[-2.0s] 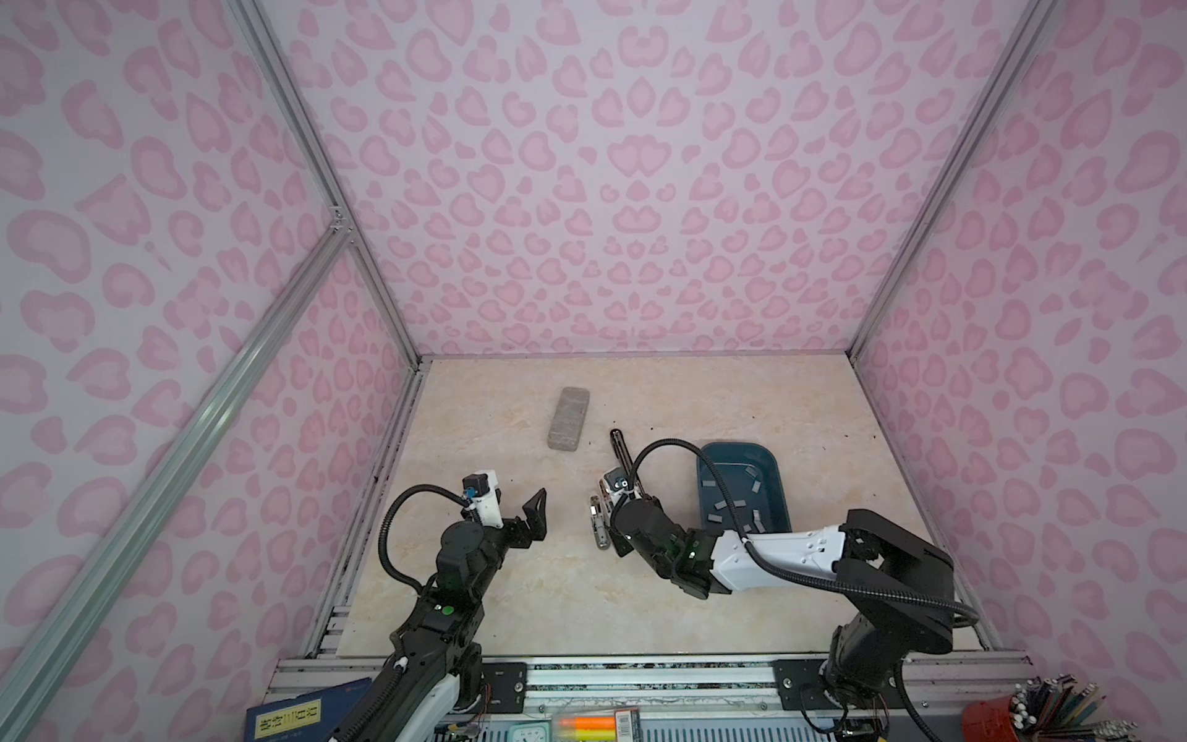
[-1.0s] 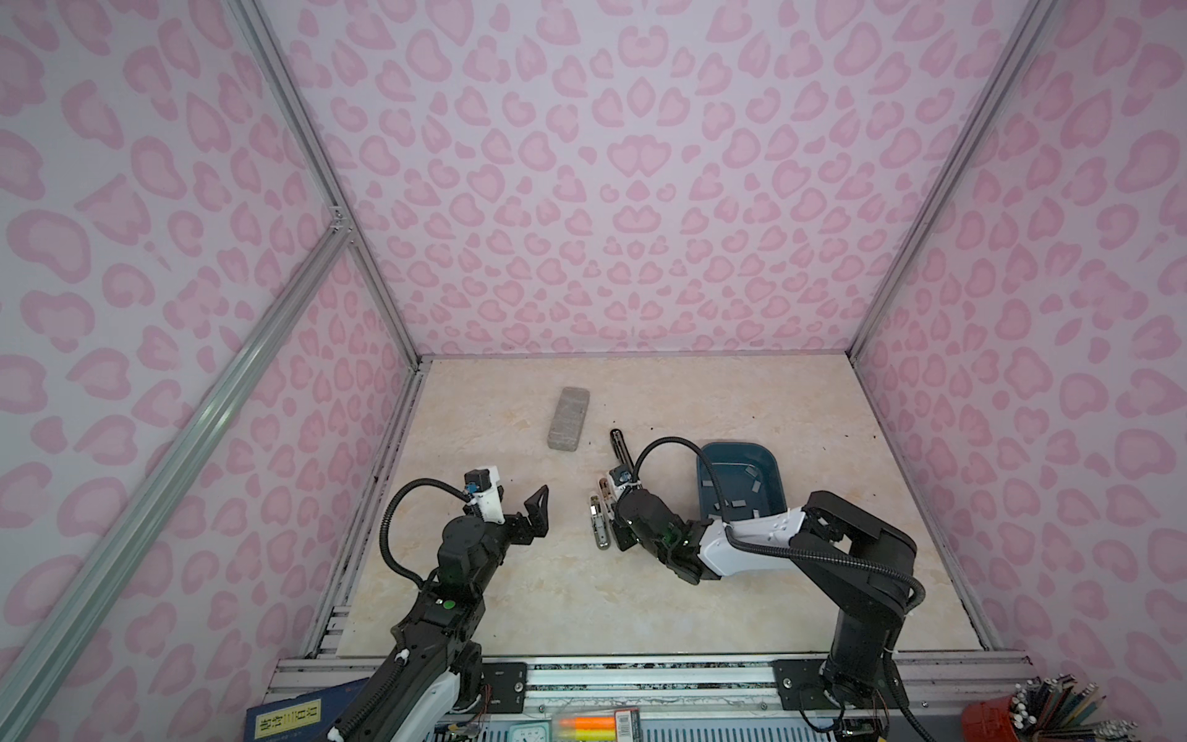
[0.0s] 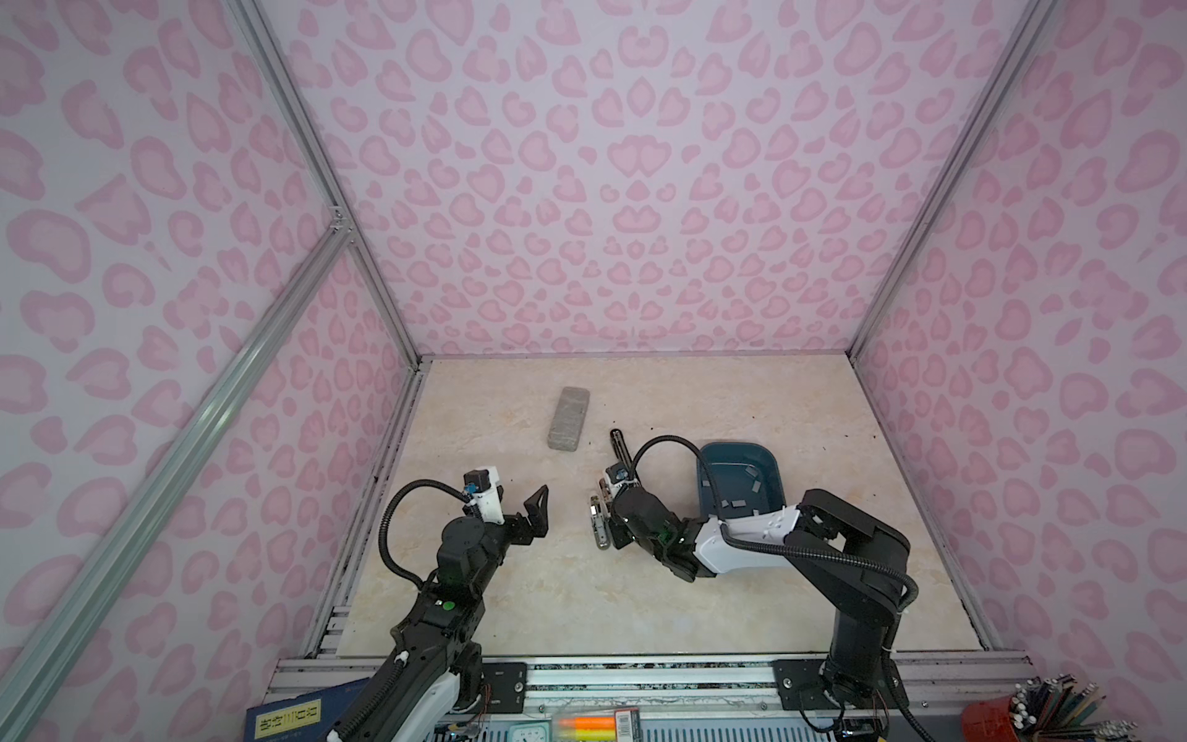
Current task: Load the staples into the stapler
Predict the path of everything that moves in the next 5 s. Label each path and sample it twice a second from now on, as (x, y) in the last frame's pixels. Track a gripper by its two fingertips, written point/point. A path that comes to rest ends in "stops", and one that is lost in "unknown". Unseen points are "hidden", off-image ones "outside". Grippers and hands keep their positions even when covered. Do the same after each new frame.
robot's right gripper: (609, 504)/(612, 503) (610, 503)/(612, 502) (609, 504)/(612, 502) (608, 502)/(611, 500) (608, 503)/(611, 501) (610, 504)/(612, 503) (614, 508)/(617, 507) (610, 511)/(622, 506) (636, 491)/(649, 486) (742, 467)/(758, 469) (721, 474)/(735, 474)

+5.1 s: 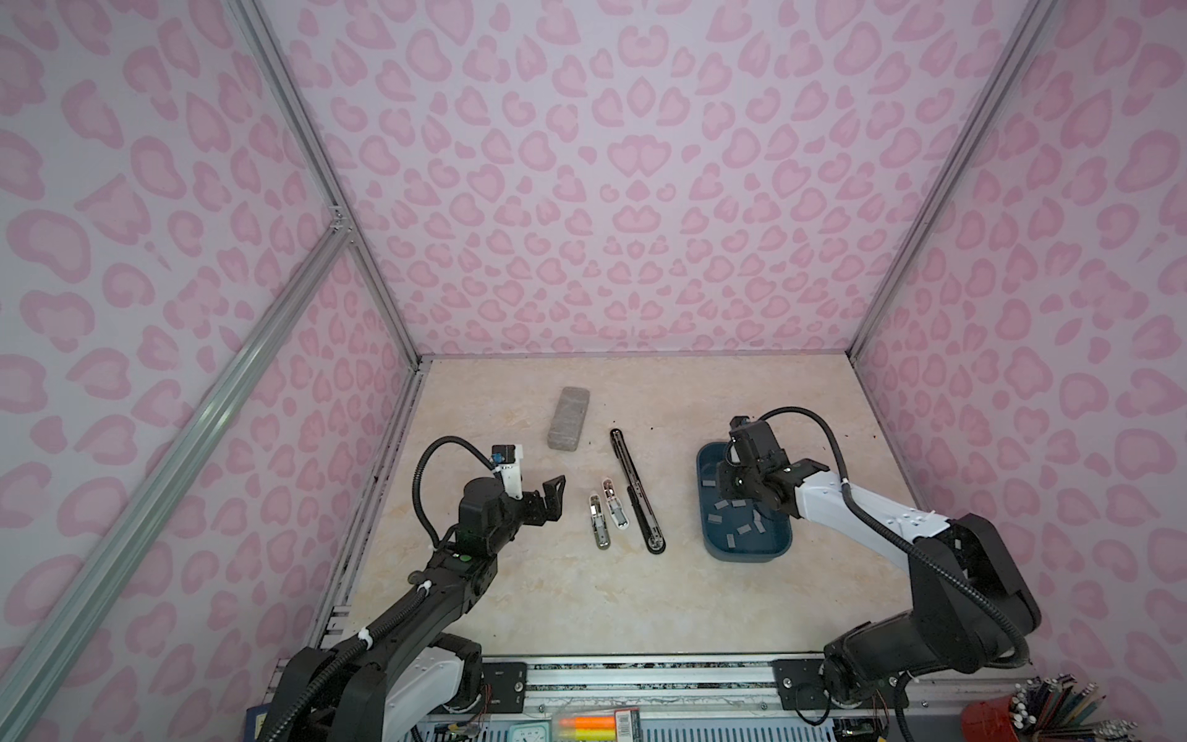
robot's left gripper: (522, 477)/(564, 479) (521, 475)/(563, 476) (520, 475)/(562, 476) (521, 476)/(563, 477) (522, 478)/(564, 479) (523, 478)/(564, 479) (524, 478)/(566, 480) (524, 478)/(566, 480) (521, 476)/(563, 477) (510, 481)/(553, 476) (505, 503)/(548, 498)
robot's right gripper: (720, 477)/(733, 477) (728, 494)/(742, 495) (732, 513)/(744, 515) (728, 500)/(740, 503) (730, 493)/(739, 495) (727, 491)/(736, 493) (729, 493)/(737, 494) (729, 494)/(735, 495) (731, 495)/(734, 495) (732, 467)/(735, 467) (653, 493)/(656, 492)

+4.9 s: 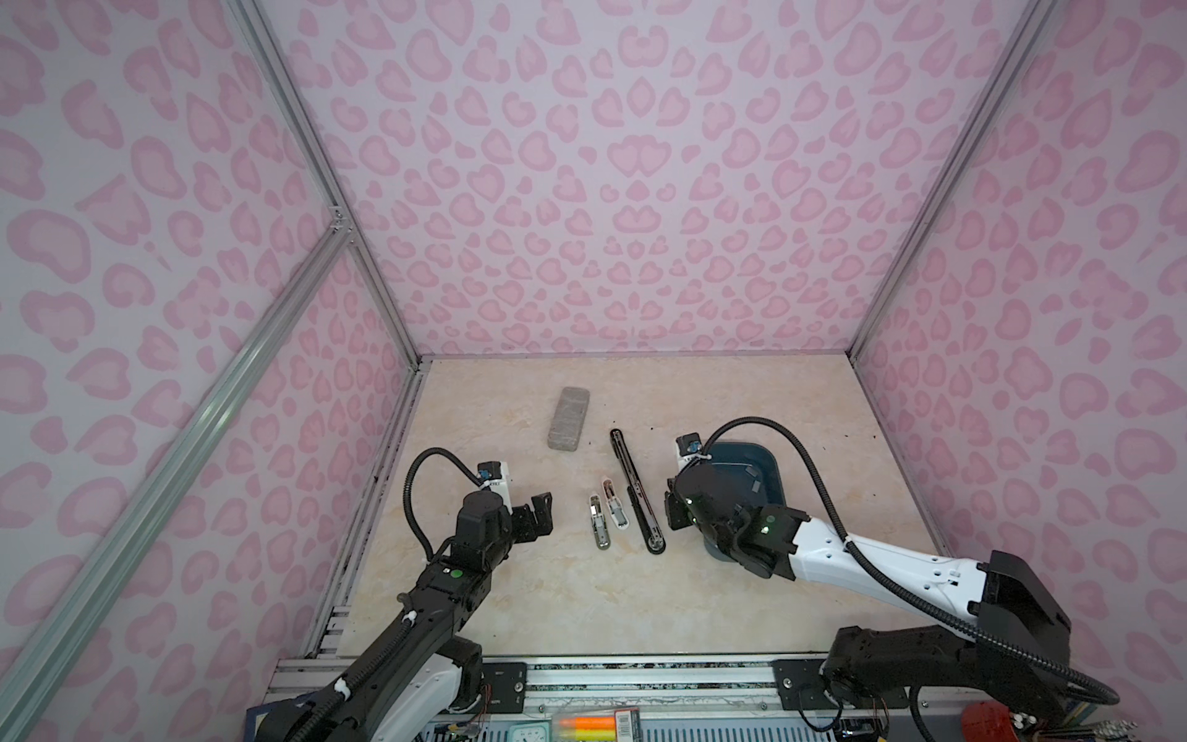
robot's right gripper: (670, 481)/(673, 481) (621, 517)/(624, 516) (595, 523)/(599, 521) (596, 521)/(599, 520) (596, 517)/(599, 516) (594, 519)/(597, 518) (596, 522)/(599, 521) (594, 529)/(597, 528) (598, 535)/(601, 534) (596, 537)/(608, 534) (599, 542)/(617, 535)

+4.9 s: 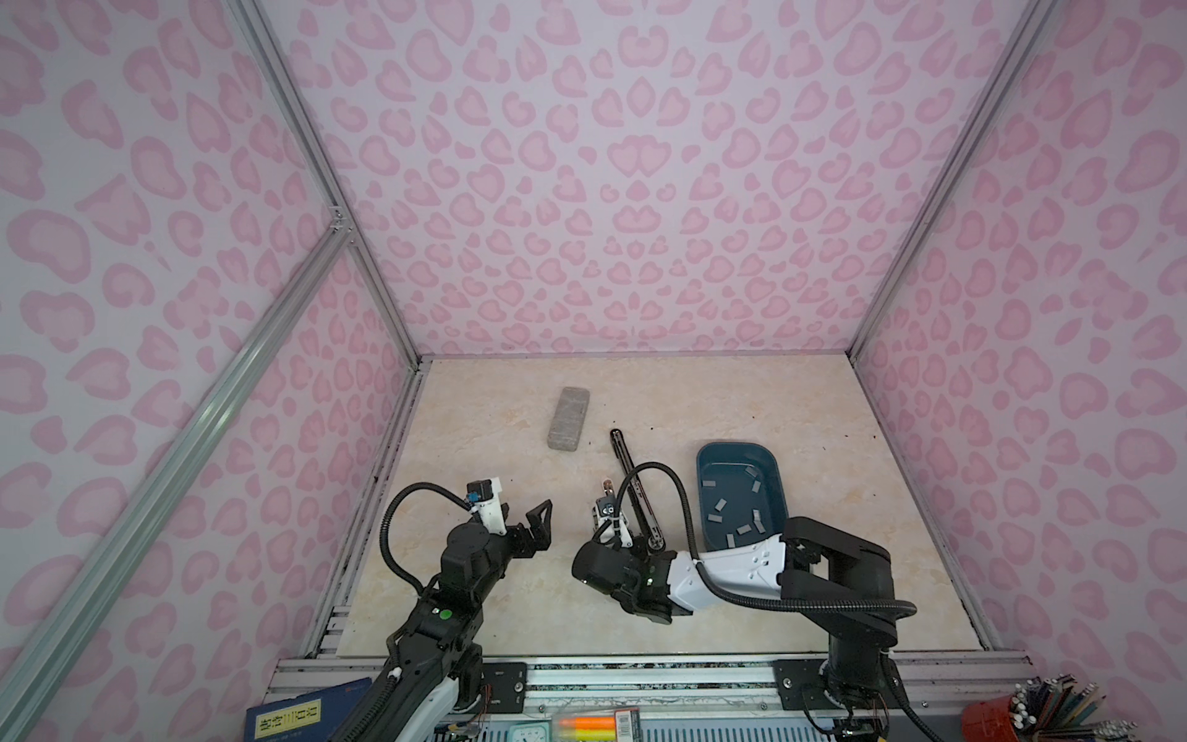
small beige stapler: (599, 523) (600, 528) (601, 531) (601, 531) (600, 533) (599, 534) (596, 536) (598, 540) (601, 545) stops
robot's left gripper: (508, 506)/(549, 503) (501, 502)/(543, 496) (497, 503)/(540, 496) (498, 503)/(541, 496) (505, 498)/(548, 492) (538, 504)/(568, 498) (561, 506)/(572, 504) (582, 511)/(593, 511) (591, 522)/(602, 523) stops
robot's right gripper: (598, 537)/(612, 533) (594, 555)/(621, 540) (600, 553)/(621, 541) (601, 554)/(614, 545) (603, 552)/(613, 545) (603, 557)/(613, 550) (599, 558)/(608, 551) (597, 559)/(606, 551) (599, 560)/(607, 552) (598, 569)/(612, 555) (611, 575)/(625, 561)

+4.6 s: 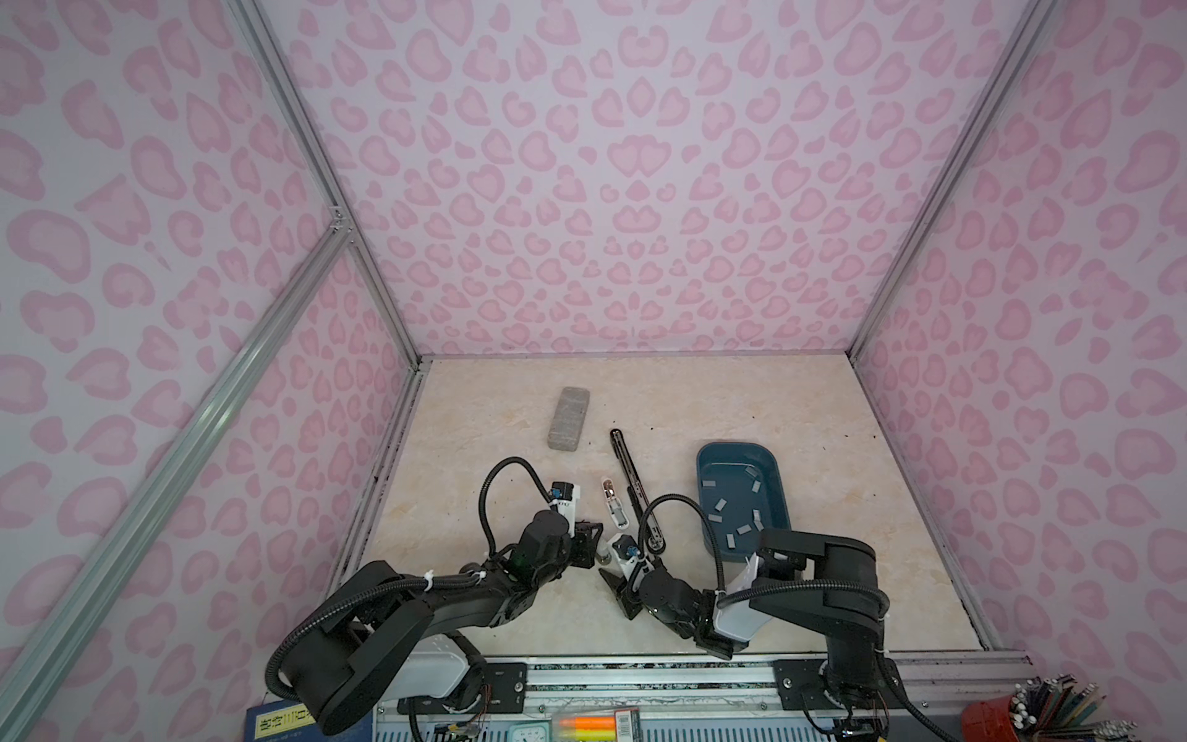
small beige stapler: (605, 551) (605, 550) (605, 550) (605, 549) (605, 547) (605, 545) (605, 545) (603, 545) (596, 543) (589, 541) (581, 539)
robot's left gripper: (591, 526)/(603, 528) (590, 526)/(599, 528) (589, 527)/(599, 528) (590, 527)/(598, 528) (591, 527)/(599, 528) (589, 530)/(597, 531) (589, 532)/(597, 533) (586, 525)/(596, 526) (567, 522)/(581, 524) (553, 527)/(572, 529) (543, 525)/(566, 526)
robot's right gripper: (602, 572)/(618, 557) (610, 569)/(623, 557) (605, 547)/(617, 537) (608, 543)/(619, 535) (609, 531)/(617, 526) (613, 532)/(620, 528) (613, 533)/(620, 530) (615, 533)/(625, 528) (618, 536)/(627, 532) (600, 547)/(609, 542) (590, 541)/(599, 536)

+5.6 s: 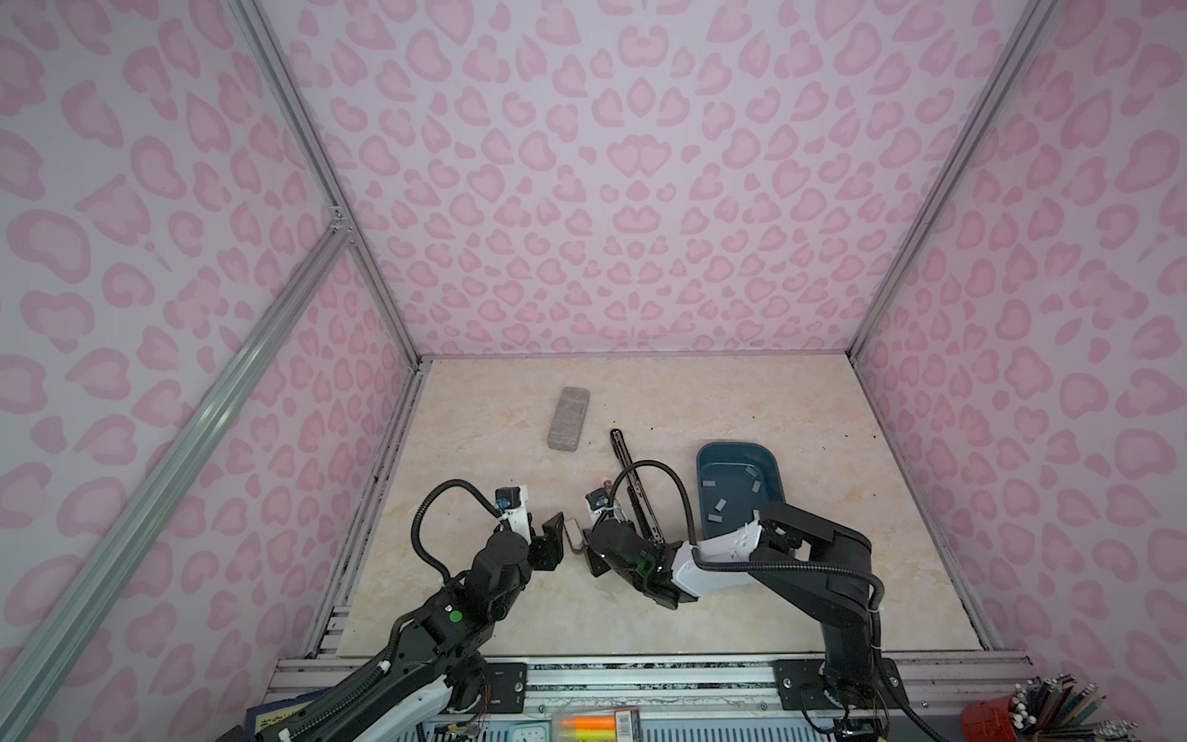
robot's left gripper: (532, 515)/(562, 515) (540, 508)/(572, 511) (537, 508)/(570, 512) (534, 511)/(570, 514) (529, 504)/(560, 501) (529, 499)/(561, 497) (528, 501)/(562, 499) (534, 494)/(567, 491) (541, 484)/(571, 481) (560, 479)/(586, 479) (576, 484)/(595, 486)
robot's right gripper: (584, 532)/(593, 527) (611, 529)/(628, 521) (610, 530)/(629, 521) (609, 533)/(618, 528) (605, 556)/(615, 548) (607, 543)/(630, 530) (604, 532)/(622, 523) stops

